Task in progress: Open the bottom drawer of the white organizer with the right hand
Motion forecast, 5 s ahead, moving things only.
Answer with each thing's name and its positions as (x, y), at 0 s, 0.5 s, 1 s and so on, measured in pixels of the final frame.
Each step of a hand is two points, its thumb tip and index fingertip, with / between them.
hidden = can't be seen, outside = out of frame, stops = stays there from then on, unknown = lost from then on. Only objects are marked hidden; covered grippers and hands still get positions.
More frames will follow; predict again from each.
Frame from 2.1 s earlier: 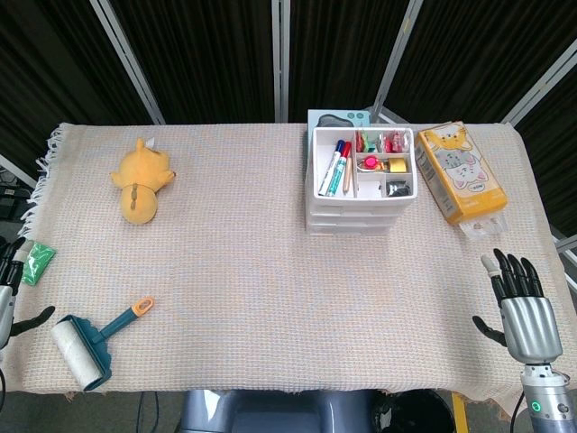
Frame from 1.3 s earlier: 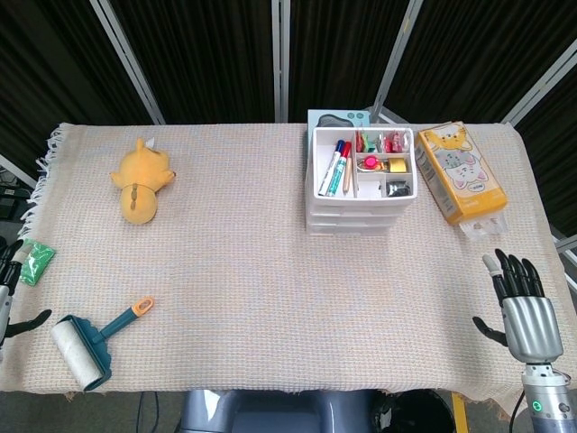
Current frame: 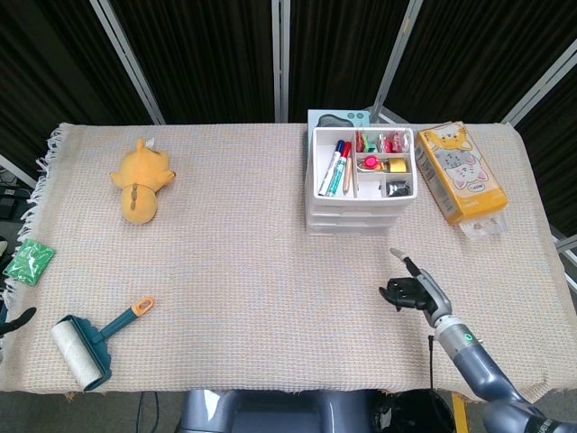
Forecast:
left robot hand: (34, 309)/(5, 243) (31, 307)/(0, 242) (32, 307)/(0, 242) (32, 306)/(0, 242) (37, 308)/(6, 242) (40, 310)/(11, 243) (42, 311)/(14, 244) (45, 313)/(20, 246) (48, 314)/(23, 247) stops
right robot hand: (380, 289)/(392, 250) (352, 269)/(354, 248) (344, 261)/(345, 244) (340, 253)/(340, 238) (340, 246)/(341, 234) (341, 243)/(342, 233) (342, 243)/(342, 235) (341, 247)/(339, 239) (336, 261)/(333, 248) (347, 265)/(360, 239) (350, 263)/(368, 234)

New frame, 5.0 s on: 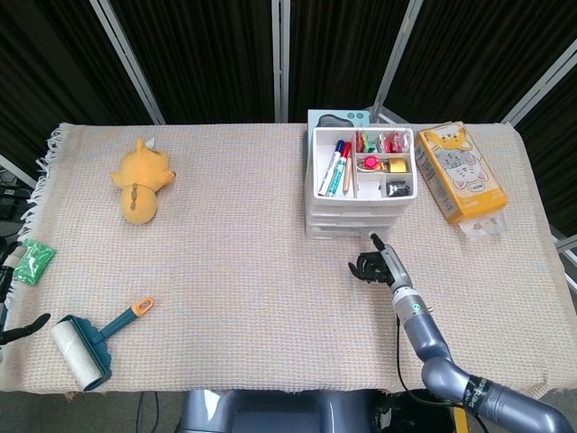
clear plastic bottom drawer: (348, 218) (348, 218) (348, 218) (347, 224) (345, 237) (345, 251) stops
small white box: hidden hidden hidden (357, 231) (355, 241) (355, 254) (355, 258) stops
blue and clear packet: hidden hidden hidden (335, 229) (334, 240) (333, 254) stops
right robot hand: (350, 263)/(368, 234) (351, 259)/(368, 233) (350, 253)/(363, 234) (346, 261)/(359, 241) (342, 277)/(354, 255) (343, 294)/(354, 270) (342, 303)/(353, 272) (342, 303)/(354, 263) (353, 289)/(362, 251) (365, 274)/(369, 241) (359, 275)/(360, 243)

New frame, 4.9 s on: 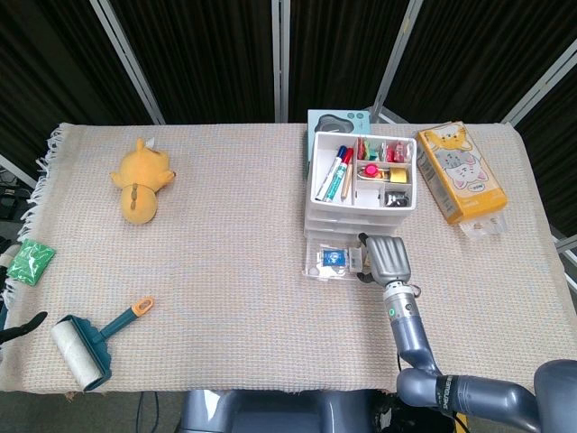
left robot hand: (46, 313)/(18, 246) (47, 312)/(21, 245) (50, 313)/(23, 245) (51, 314)/(27, 247) (53, 315)/(29, 248) (56, 314)/(32, 247) (58, 313)/(36, 246) (59, 313)/(38, 246) stops
right robot hand: (359, 275)/(361, 244) (358, 272)/(360, 243) (357, 272)/(357, 244) (360, 272)/(357, 244) (362, 274)/(349, 245) (366, 271)/(348, 244) (364, 272)/(347, 246) (364, 272)/(346, 247) (365, 269)/(347, 248) stops

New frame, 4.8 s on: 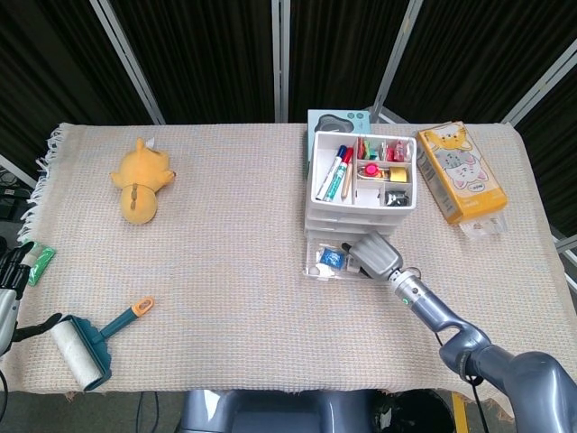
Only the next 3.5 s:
small white box: (354, 261) (357, 262) (359, 264) (357, 266) (354, 266) (352, 263) (368, 258) (431, 253)
right robot hand: (362, 270)/(347, 253) (364, 269)/(350, 252) (365, 270)/(351, 253) (362, 274)/(347, 256) (361, 275)/(345, 256) (360, 272)/(345, 254) (375, 265)/(362, 246) (435, 262)/(426, 244)

